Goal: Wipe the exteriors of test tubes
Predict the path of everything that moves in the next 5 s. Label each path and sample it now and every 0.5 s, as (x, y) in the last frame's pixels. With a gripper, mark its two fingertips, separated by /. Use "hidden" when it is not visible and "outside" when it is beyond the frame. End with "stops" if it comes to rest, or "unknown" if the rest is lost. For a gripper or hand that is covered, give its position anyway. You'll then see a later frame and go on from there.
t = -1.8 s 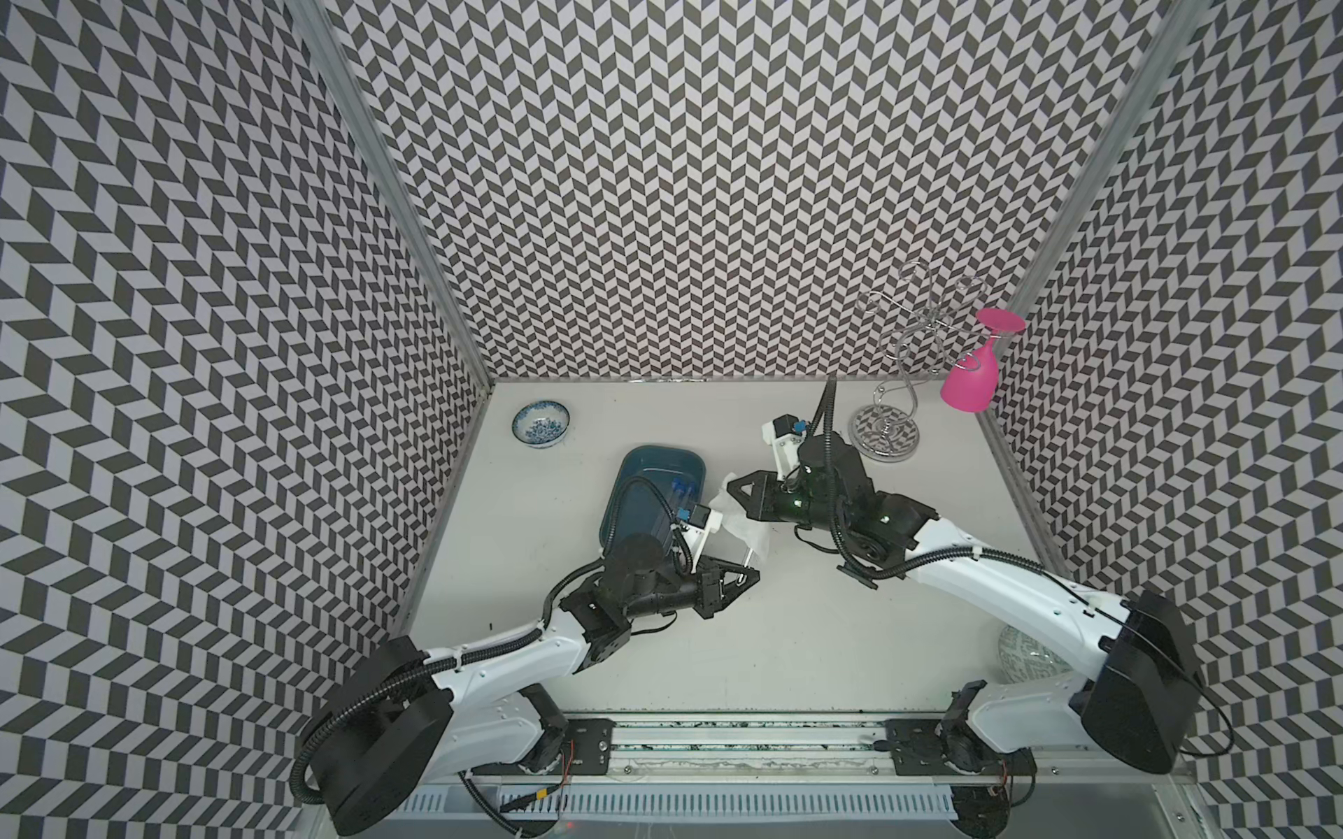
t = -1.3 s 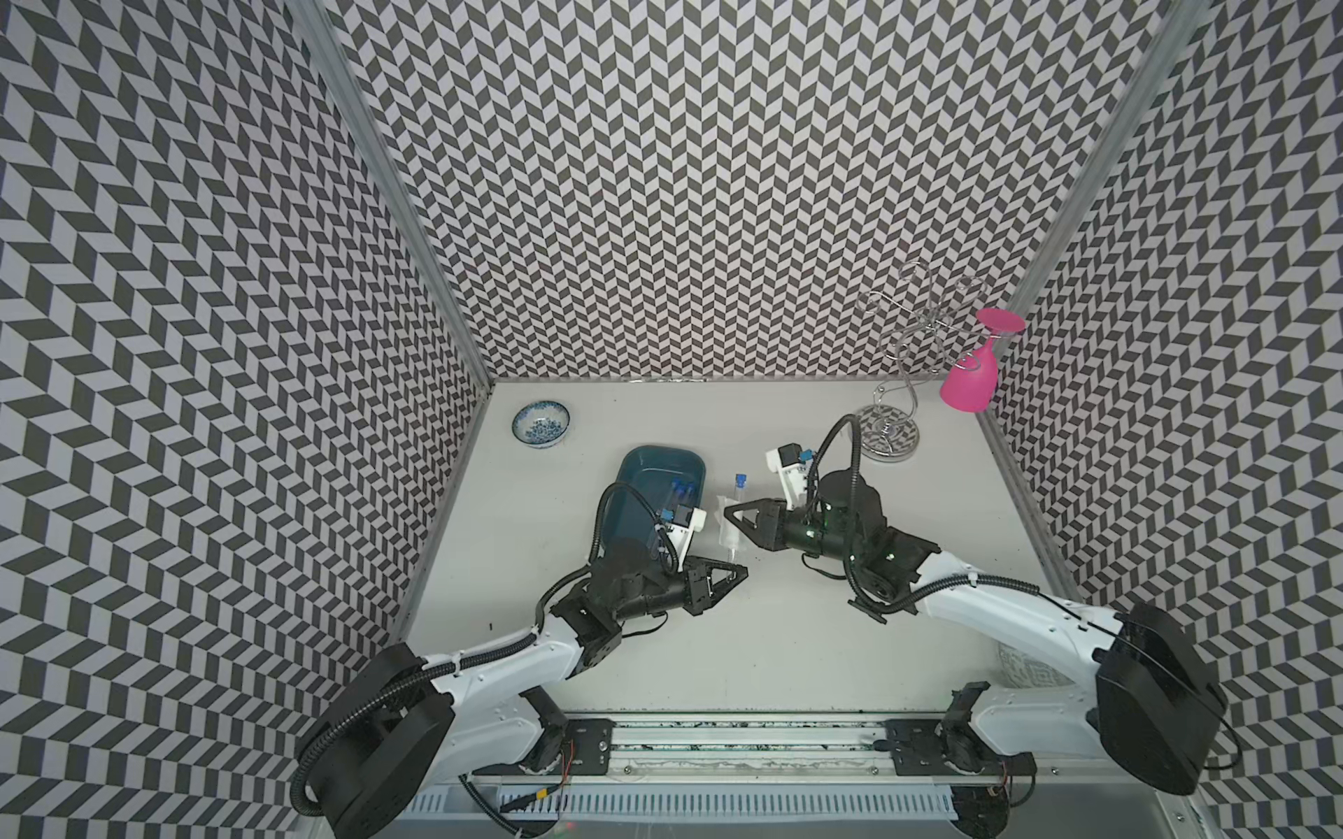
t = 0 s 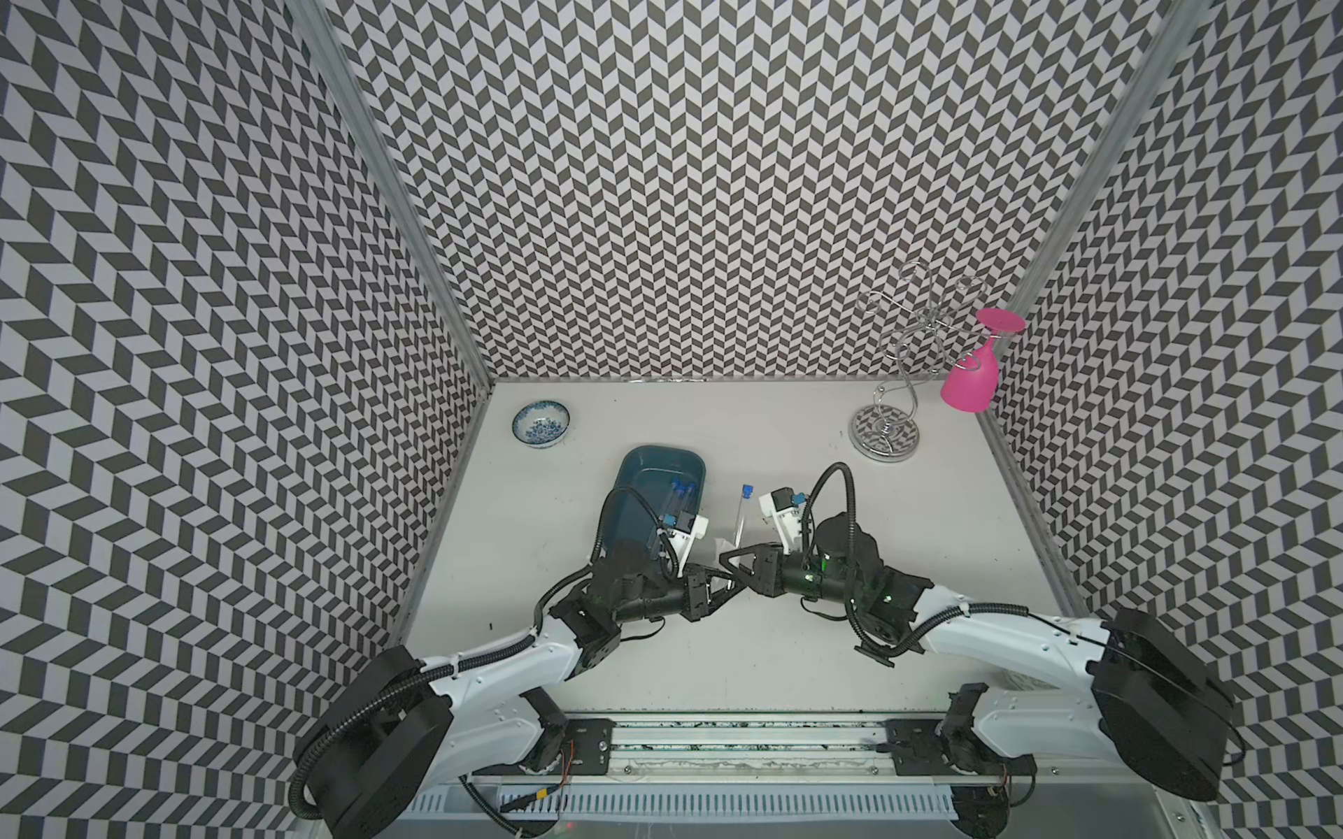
blue-capped test tube: (739, 535) (732, 520) (729, 516) (726, 515) (728, 526) (727, 531) (719, 524) (711, 516) (715, 523) (716, 519) (715, 508)
white wipe: (728, 556) (724, 535) (722, 511) (720, 500) (723, 517) (719, 542) (711, 530) (703, 487) (708, 515) (709, 543) (708, 533)
robot's right gripper: (735, 516)/(740, 517) (732, 543)/(736, 543) (724, 511)/(730, 510) (720, 545)/(725, 545) (718, 498)/(722, 497) (713, 550)/(717, 549) (702, 477)/(706, 477) (710, 547)/(714, 547) (698, 482)/(702, 482) (698, 528)/(703, 527) (699, 539)/(704, 539)

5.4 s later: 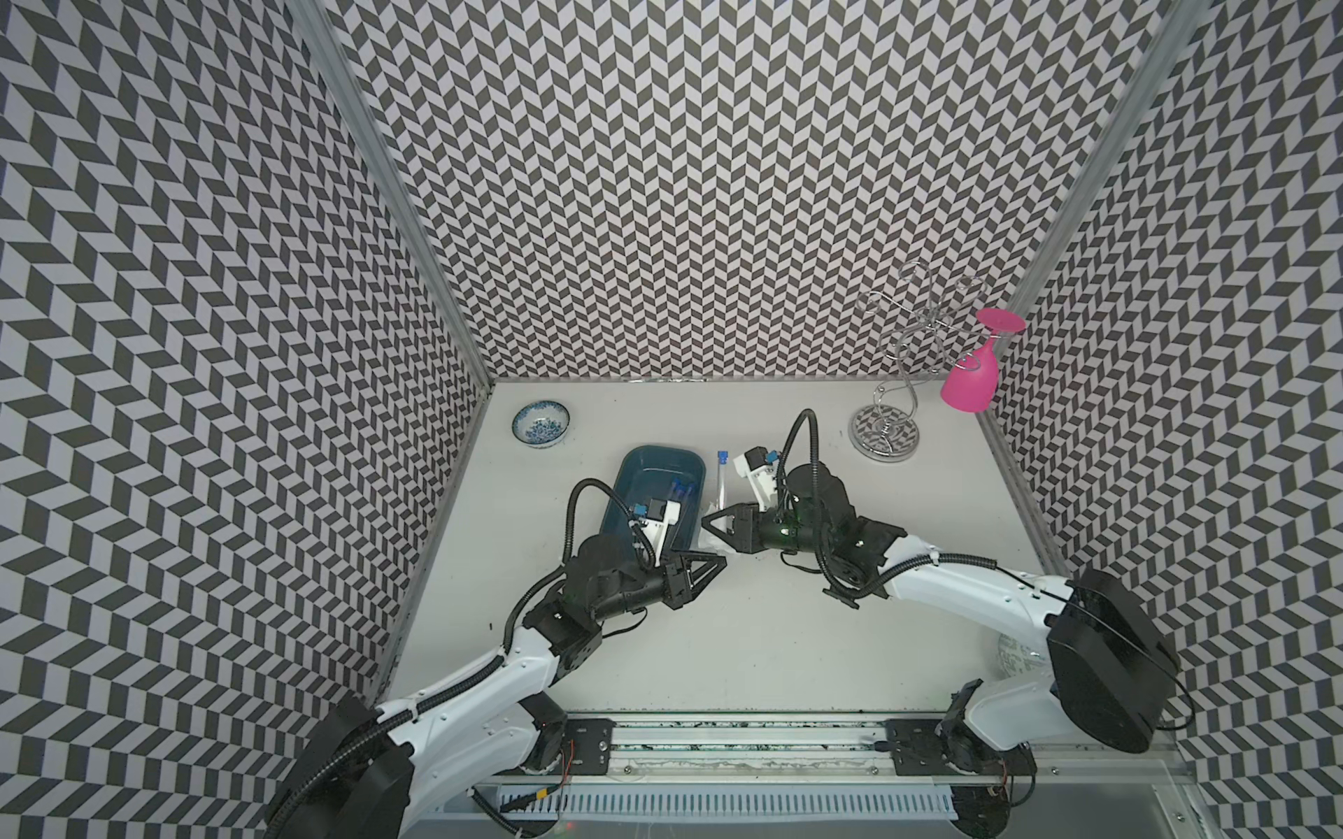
blue-capped test tube: (722, 501) (747, 543) (746, 543) (740, 550) (739, 541) (740, 540) (737, 545) (731, 544) (726, 539) (720, 538) (713, 537)
white wipe: (713, 526) (745, 577) (743, 583) (736, 589) (734, 581) (733, 579) (727, 585) (724, 578) (722, 566) stops
robot's left gripper: (719, 559)/(726, 562) (717, 524)/(731, 532) (739, 534)/(751, 542) (747, 535)/(752, 538) (743, 523)/(748, 525) (739, 530)/(743, 531) (738, 533)/(746, 536) (740, 533)/(743, 535) (733, 521)/(737, 522) (728, 538)/(731, 539) (719, 519)/(723, 520)
robot's right gripper: (704, 520)/(709, 519) (731, 569)/(736, 568) (726, 572)/(731, 571) (719, 583)/(724, 582) (716, 556)/(721, 555) (716, 555)/(721, 554) (711, 575)/(715, 574) (710, 576)/(715, 574) (708, 550)/(713, 548) (707, 594)/(711, 592) (696, 547)/(701, 545)

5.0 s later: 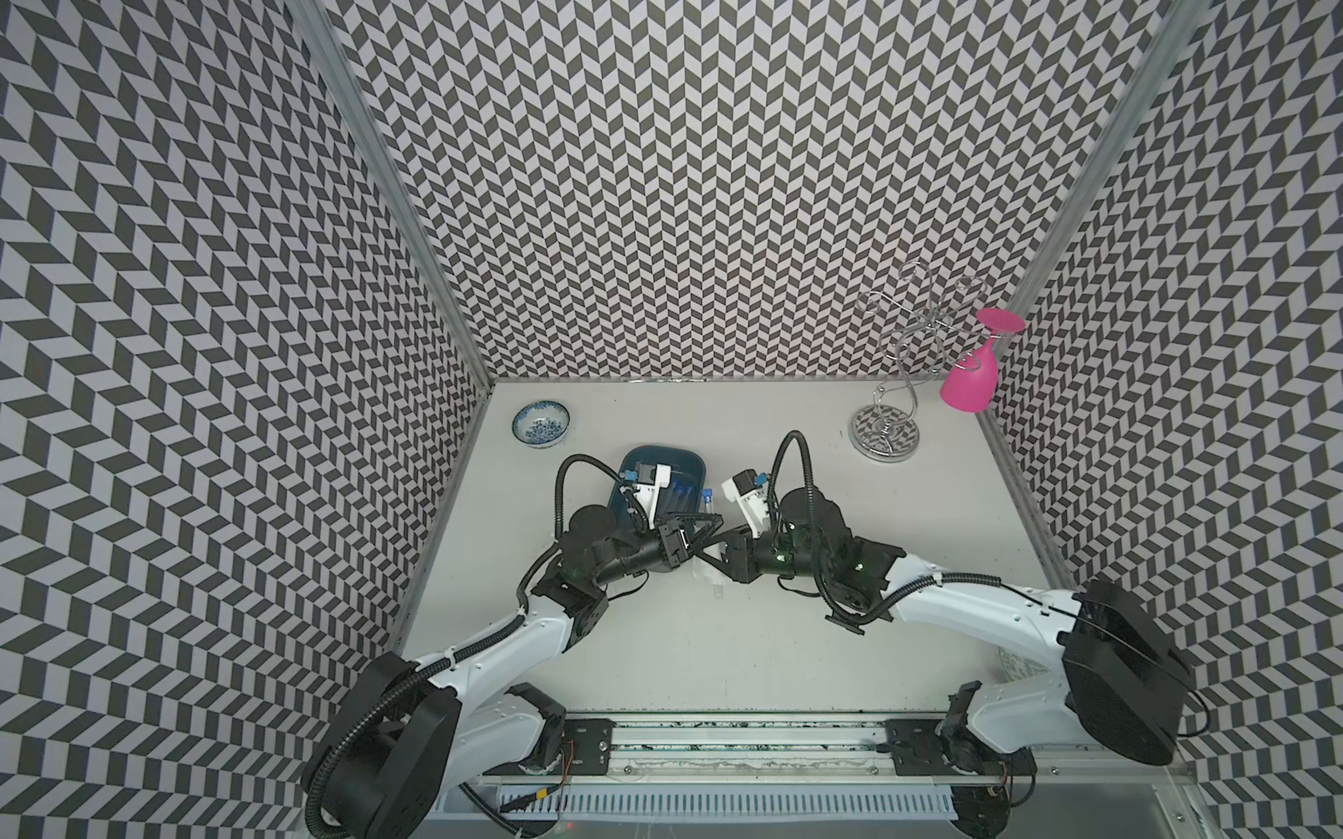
blue-capped test tube: (713, 537) (711, 542) (683, 513) (653, 496) (650, 503) stops
white wipe: (713, 566) (719, 594) (740, 631) (770, 604) (783, 594) (774, 568) stops
robot's left gripper: (719, 519)/(723, 520) (715, 523)/(718, 524) (682, 482)/(686, 482) (659, 471)/(665, 471) (657, 488)/(665, 489) (659, 475)/(671, 476) (628, 477)/(649, 478) (538, 491)/(587, 476) (494, 524)/(544, 503) (536, 473)/(588, 471) (542, 478)/(593, 478)
robot's right gripper: (696, 547)/(701, 545) (700, 593)/(705, 591) (721, 627)/(726, 626) (761, 595)/(765, 594) (781, 591)/(786, 591) (761, 559)/(766, 559) (756, 567)/(782, 569) (798, 485)/(850, 485) (877, 500)/(932, 503) (893, 477)/(947, 483) (892, 474)/(946, 478)

